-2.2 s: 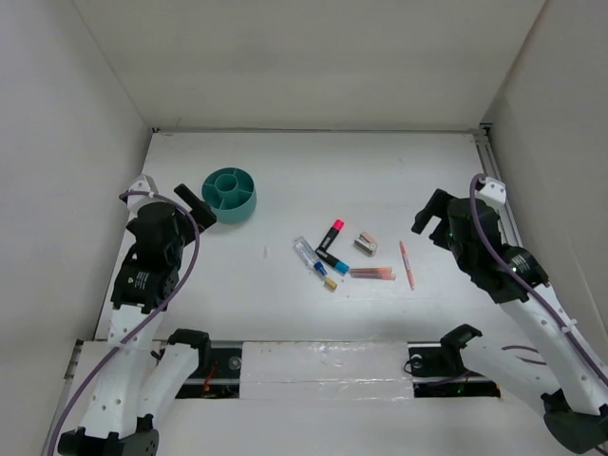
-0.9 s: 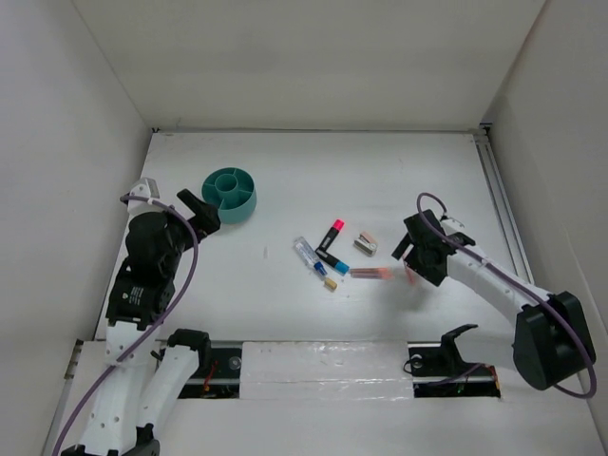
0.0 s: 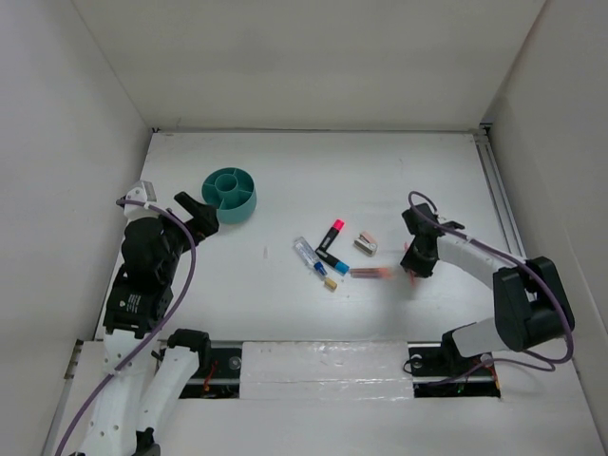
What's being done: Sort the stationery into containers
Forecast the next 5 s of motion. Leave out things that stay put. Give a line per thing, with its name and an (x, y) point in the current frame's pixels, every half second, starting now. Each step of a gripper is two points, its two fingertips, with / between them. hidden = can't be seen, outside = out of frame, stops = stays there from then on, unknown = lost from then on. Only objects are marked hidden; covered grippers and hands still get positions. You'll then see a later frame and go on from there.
thin orange pen: (409, 264) (409, 256) (385, 229) (369, 231) (375, 236) (377, 241) (376, 243) stops
robot's left gripper: (180, 223)/(212, 206) (180, 223)/(213, 206) (202, 228)/(232, 210) (253, 248)/(285, 238) (260, 249)/(285, 242) (257, 248)/(273, 243) (260, 247)/(269, 244) (261, 247)/(269, 245) (261, 249)/(270, 246) (260, 250)/(268, 248) (262, 250)/(264, 250)
robot's right gripper: (409, 269)/(416, 274) (410, 270)/(410, 270) (383, 229)/(383, 229) (368, 239)/(369, 239) (378, 242)/(378, 242) (375, 249)/(375, 249) stops

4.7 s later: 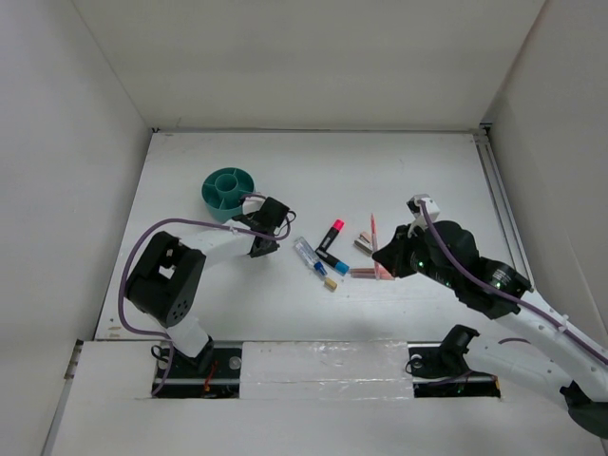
thin orange pen: (375, 247) (375, 247) (348, 260) (307, 268) (285, 267) (277, 263) (279, 258) (280, 256) (279, 256) (280, 255) (281, 250)
clear pen cap: (265, 252) (266, 254) hidden (263, 204) (268, 207) (270, 211) stops
robot's left gripper: (260, 251)/(265, 249) (262, 250)/(264, 250) (264, 235)/(265, 235) (258, 202)/(260, 201) (266, 207)/(268, 206) (266, 207)/(268, 207) (266, 207)/(268, 207) (267, 207)/(268, 207) (268, 208)/(269, 208) stops
robot's right gripper: (375, 253)/(375, 253) (375, 253)/(375, 253) (348, 266)/(348, 266) (302, 277)/(302, 277) (281, 280)/(281, 280) (277, 270)/(277, 270) (279, 265)/(279, 265) (280, 264)/(280, 264) (279, 264)/(279, 264) (281, 260)/(281, 260) (280, 256)/(280, 256)

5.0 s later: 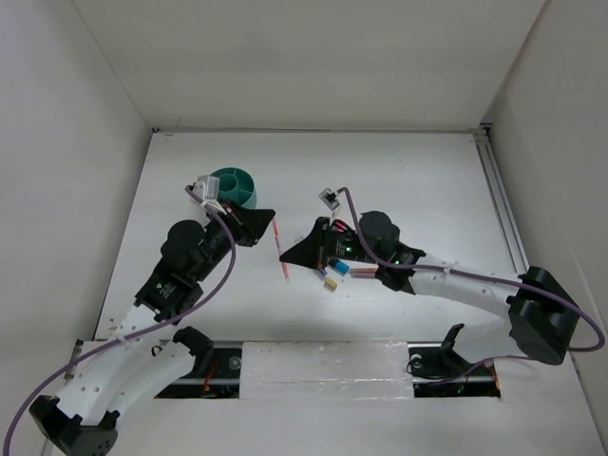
thin orange pen: (281, 250) (280, 248) (281, 242) (282, 231) (283, 211) (284, 191) (268, 178) (248, 166) (228, 154) stops
clear pen cap: (274, 214) (275, 213) (275, 208) (276, 197) (279, 176) (282, 156) (267, 144) (246, 134) (225, 125) stops
robot's left gripper: (271, 210)/(272, 210) (272, 208)/(273, 208) (273, 204)/(274, 204) (272, 197)/(273, 197) (271, 197)/(272, 197) (277, 219)/(278, 219) (220, 230)/(253, 215) (169, 247)/(201, 221) (162, 247)/(193, 218) (171, 240)/(203, 214) (173, 237)/(206, 212)
robot's right gripper: (280, 256)/(280, 256) (280, 252)/(280, 252) (280, 246)/(280, 246) (278, 240)/(278, 240) (285, 231)/(285, 231) (283, 197)/(283, 197) (278, 185)/(278, 185) (236, 173)/(236, 173) (225, 161)/(225, 161) (224, 157)/(224, 157) (226, 163)/(227, 163)

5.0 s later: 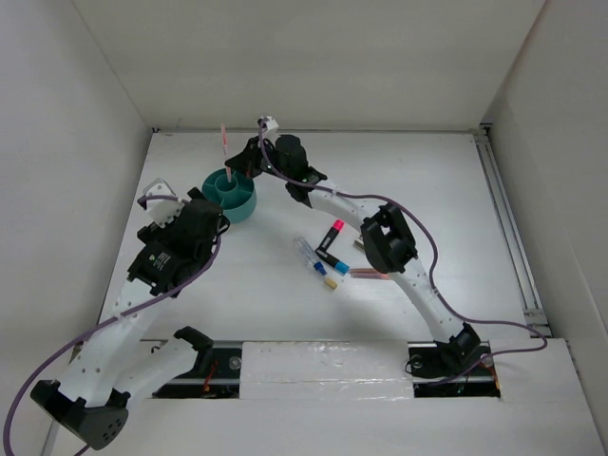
thin orange pen: (226, 154) (227, 169) (227, 173) (228, 178) stops
clear pen cap: (222, 127) (224, 147) (224, 152) (225, 159) (227, 163) stops
robot's left gripper: (173, 237)/(206, 212) (174, 236)/(208, 212) (176, 235)/(210, 211) (177, 235)/(211, 212) (177, 235)/(211, 212) (177, 235)/(211, 212) (180, 233)/(215, 211) stops
robot's right gripper: (226, 163)/(226, 163) (228, 175)/(228, 175) (227, 179)/(228, 179) (226, 180)/(230, 178) (231, 186)/(249, 177) (287, 193)/(315, 189) (364, 234)/(382, 242) (382, 252)/(390, 259) (378, 260)/(383, 265) (378, 270)/(383, 277) (378, 275)/(384, 283)

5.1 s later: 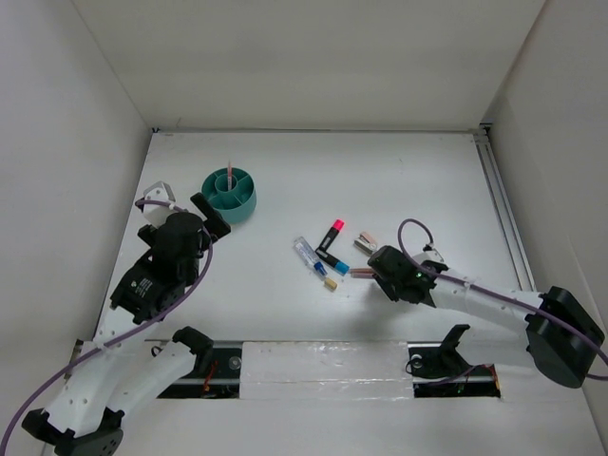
pink highlighter with clear cap: (373, 276) (373, 276) (373, 275) (373, 273) (373, 271) (373, 271) (373, 270) (373, 268) (372, 264) (369, 266) (359, 266)
robot's right gripper: (378, 275)/(384, 284) (376, 272)/(382, 280) (378, 274)/(383, 281) (377, 273)/(383, 281) (376, 272)/(382, 279) (374, 269)/(379, 276) (374, 267)/(379, 274) (372, 263)/(378, 270) (367, 264)/(371, 269) (368, 269)/(370, 271) (372, 281)/(374, 283)

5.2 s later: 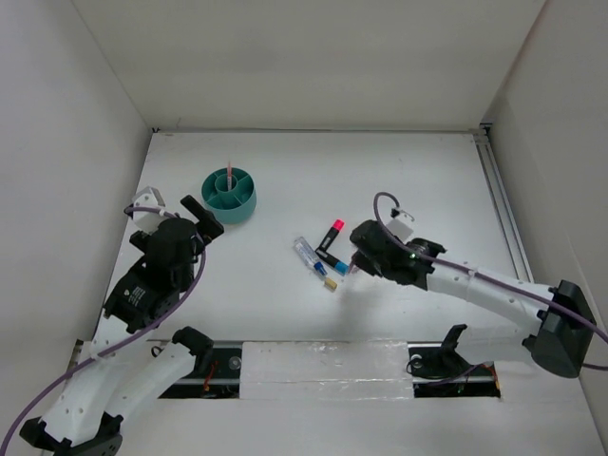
pink highlighter with clear cap: (353, 265) (249, 156) (230, 152) (218, 150) (220, 162) (222, 166) (223, 172) (224, 183) stops
robot's left gripper: (175, 235)/(209, 212) (165, 245)/(196, 218) stops
robot's right gripper: (356, 256)/(358, 257) (250, 160)/(253, 159) (222, 169)/(224, 167) (217, 154)/(219, 152) (219, 165)/(220, 164) (221, 168)/(223, 166) (222, 173)/(223, 172) (220, 185)/(230, 176) (242, 151)/(262, 149) (346, 218)/(364, 231) (364, 236)/(379, 252)

